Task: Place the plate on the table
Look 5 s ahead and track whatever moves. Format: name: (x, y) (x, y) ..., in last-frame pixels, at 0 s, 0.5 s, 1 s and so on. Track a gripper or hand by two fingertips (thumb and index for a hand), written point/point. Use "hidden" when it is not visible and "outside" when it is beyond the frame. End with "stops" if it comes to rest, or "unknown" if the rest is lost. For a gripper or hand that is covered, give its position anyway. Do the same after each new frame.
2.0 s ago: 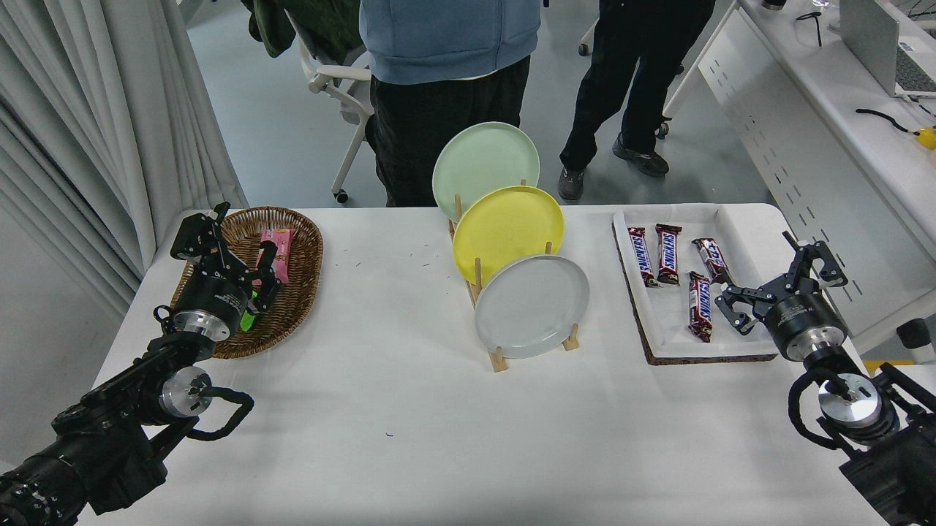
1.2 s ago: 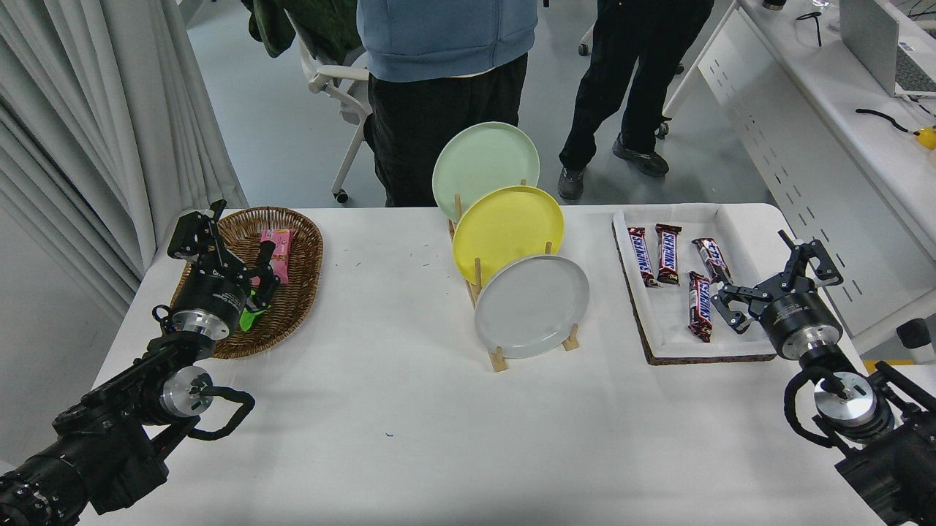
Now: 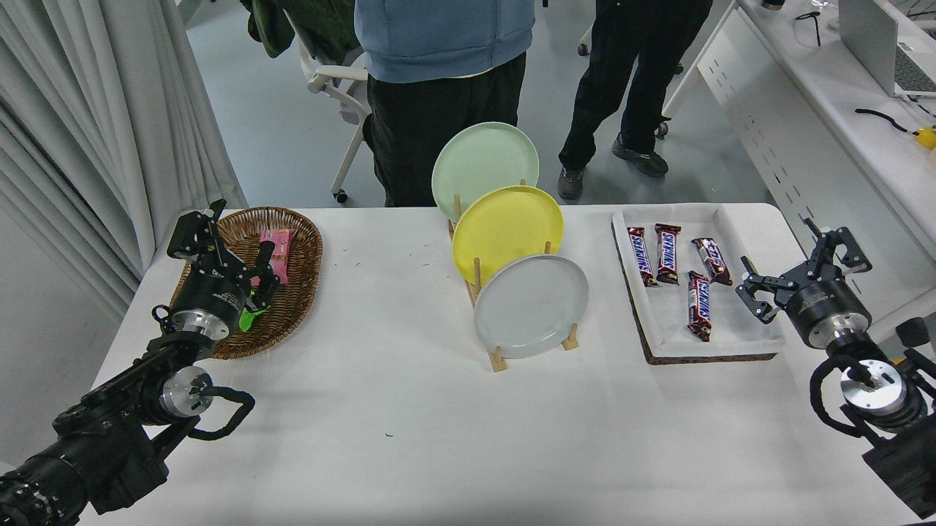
left hand of person in blue: outside outside outside outside outside outside outside (335, 91)/(332, 107) outside (352, 18)/(355, 32) (377, 15)/(374, 26)
robot's right gripper: (814, 224)/(755, 258) (821, 183)/(778, 234) (810, 143)/(793, 205) (750, 163)/(755, 227) (735, 172)/(746, 236) (693, 180)/(701, 245) (655, 242)/(673, 306) (598, 210)/(613, 275) (569, 195)/(583, 256) (545, 208)/(560, 266) (525, 224)/(530, 286)

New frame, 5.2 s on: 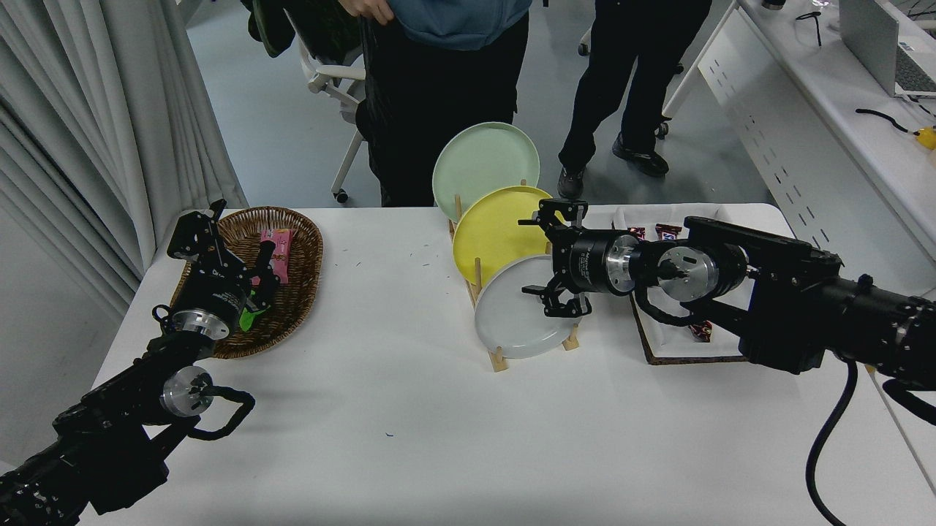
grey plate: (532, 305) (532, 305) (532, 305) (532, 305) (532, 305) (532, 309) (534, 305) (543, 266) (535, 192) (510, 143) (482, 190)
left hand of person in blue: (390, 13)/(385, 23) outside (364, 48)/(363, 66) (381, 69)/(379, 83) (375, 89)/(374, 100) outside outside outside outside outside outside
left hand of person in black: outside outside outside outside outside (601, 4)/(595, 9) (567, 16)/(561, 22) (554, 30)/(548, 36) (564, 33)/(556, 39) (565, 32)/(557, 38) outside
robot's right gripper: (526, 220)/(527, 281) (533, 220)/(532, 266) (531, 222)/(529, 254) (533, 225)/(532, 251) (539, 234)/(538, 250) (541, 250)/(541, 251) (540, 254)/(540, 254) (551, 211)/(551, 211) (557, 117)/(557, 117) (533, 44)/(533, 44) (507, 97)/(507, 97)

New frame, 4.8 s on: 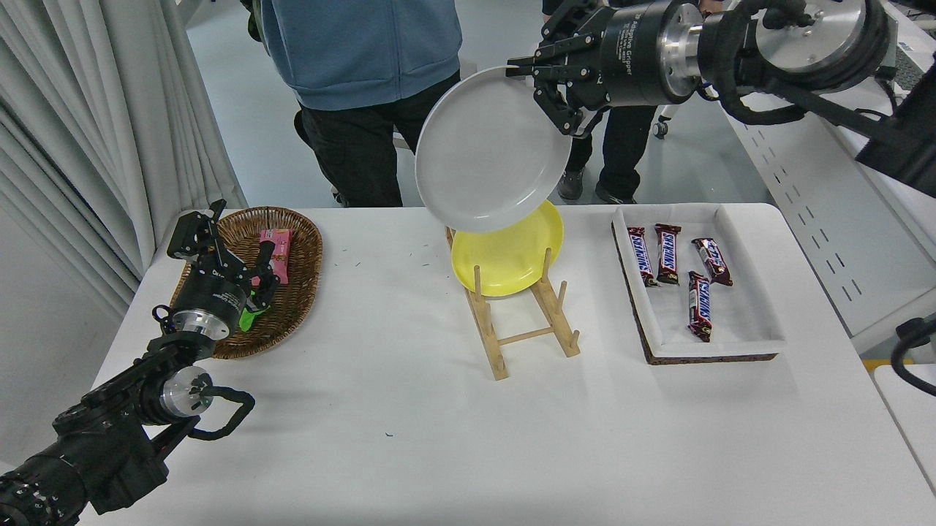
grey plate: (493, 149) (462, 258) (456, 340) (433, 372) (429, 408) (442, 433) (452, 441) stops
robot's right gripper: (519, 56)/(519, 56) (495, 178)/(495, 178) (496, 274)/(496, 274) (480, 330)/(480, 330) (479, 366)/(479, 366) (491, 402)/(491, 402) (502, 403)/(502, 403) (507, 404)/(507, 404) (518, 395)/(503, 407) (532, 384)/(493, 414) (510, 395)/(474, 429)

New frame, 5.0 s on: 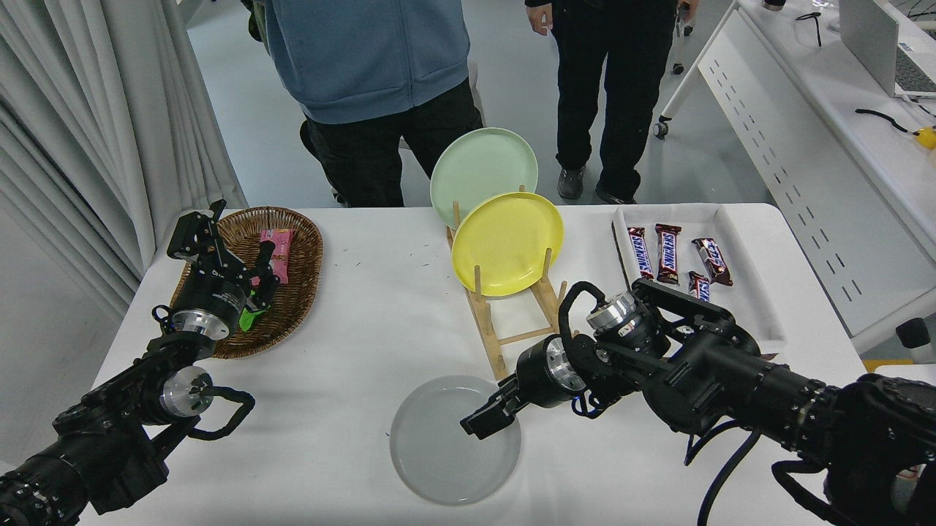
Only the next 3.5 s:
left hand of person in black: (550, 26)/(544, 34) (538, 16)/(534, 25) (538, 15)/(534, 23) (557, 20)/(550, 29) (594, 19)/(585, 29) outside outside outside
robot's right gripper: (511, 395)/(474, 428) (510, 357)/(478, 398) (565, 207)/(532, 255) (616, 66)/(591, 138) (661, 85)/(637, 154) (649, 180)/(624, 240) (641, 248)/(607, 300) (709, 215)/(657, 254)

